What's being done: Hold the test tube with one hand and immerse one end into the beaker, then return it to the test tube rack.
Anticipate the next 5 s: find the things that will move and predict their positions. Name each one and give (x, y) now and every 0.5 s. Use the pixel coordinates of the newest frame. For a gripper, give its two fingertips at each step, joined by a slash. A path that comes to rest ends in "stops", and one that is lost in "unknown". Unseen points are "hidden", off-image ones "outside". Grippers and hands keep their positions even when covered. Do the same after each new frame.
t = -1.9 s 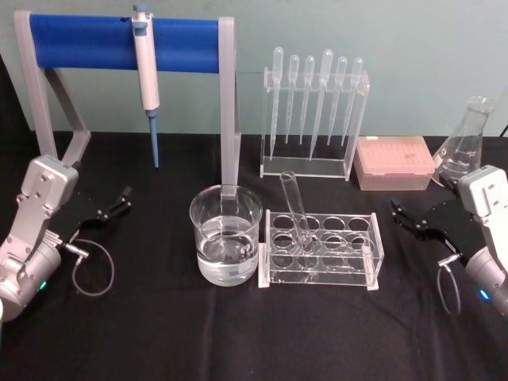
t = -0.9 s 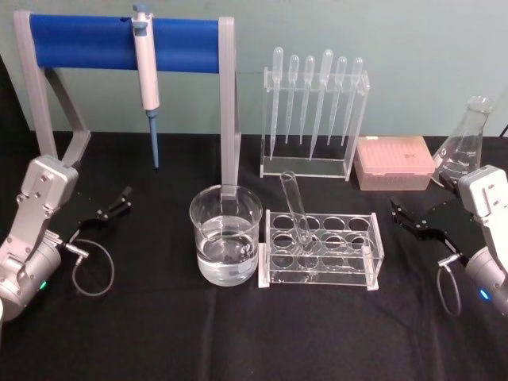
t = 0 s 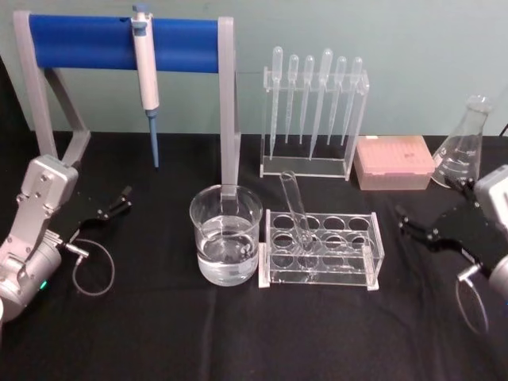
clear glass test tube: (299, 225) (299, 225) (299, 225) (299, 225) (301, 220) (309, 198) (317, 176) (321, 167) stops
robot's right gripper: (399, 215)/(445, 183) (331, 250)/(368, 208) (279, 231)/(314, 190) (266, 218)/(299, 182) (274, 209)/(293, 189) (288, 194)/(297, 185) (302, 153)/(312, 146) (307, 143)/(317, 136) stops

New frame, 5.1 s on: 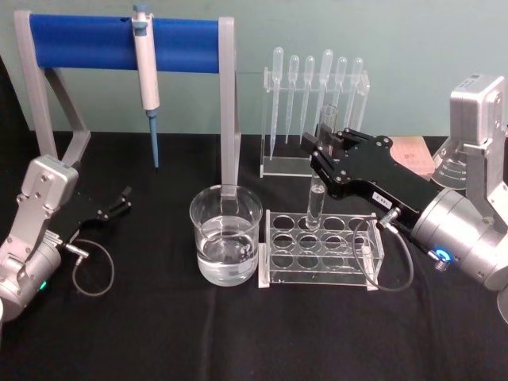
clear glass test tube: (321, 167) (321, 167) (321, 167) (321, 167) (321, 167) (321, 167) (310, 162) (262, 145) (230, 177) (230, 207) (230, 207)
robot's right gripper: (306, 144)/(317, 136) (306, 144)/(317, 136) (306, 144)/(317, 136) (306, 144)/(317, 136) (306, 144)/(317, 136) (306, 144)/(317, 136) (302, 138)/(312, 130) (240, 106)/(250, 98) (214, 156)/(224, 148) (214, 187)/(223, 179) (214, 188)/(223, 180)

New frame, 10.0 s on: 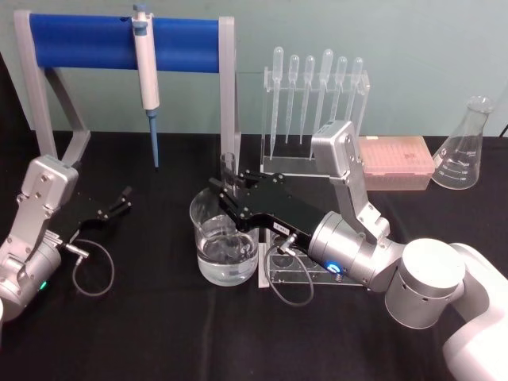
clear glass test tube: (230, 207) (230, 207) (230, 207) (230, 207) (230, 207) (230, 207) (230, 207) (230, 207) (230, 207) (230, 207) (227, 172)
robot's right gripper: (214, 187)/(223, 179) (214, 187)/(223, 179) (214, 187)/(223, 179) (214, 187)/(223, 179) (214, 187)/(223, 179) (214, 187)/(223, 179) (214, 187)/(223, 179) (214, 187)/(223, 179) (214, 187)/(223, 179) (214, 187)/(223, 179) (205, 154)/(214, 145)

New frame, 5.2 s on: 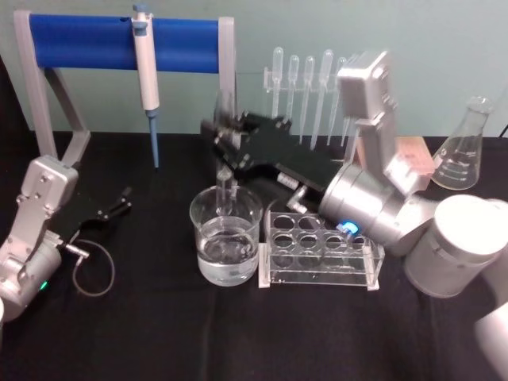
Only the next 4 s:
clear glass test tube: (225, 154) (296, 139) (322, 171) (315, 194) (307, 215) (302, 223) stops
robot's right gripper: (208, 126)/(218, 117) (290, 111)/(301, 102) (312, 149)/(322, 142) (302, 171)/(311, 164) (290, 196)/(299, 188) (281, 212)/(294, 198) (331, 237)/(365, 208) (411, 207)/(462, 188) (404, 223)/(452, 206)

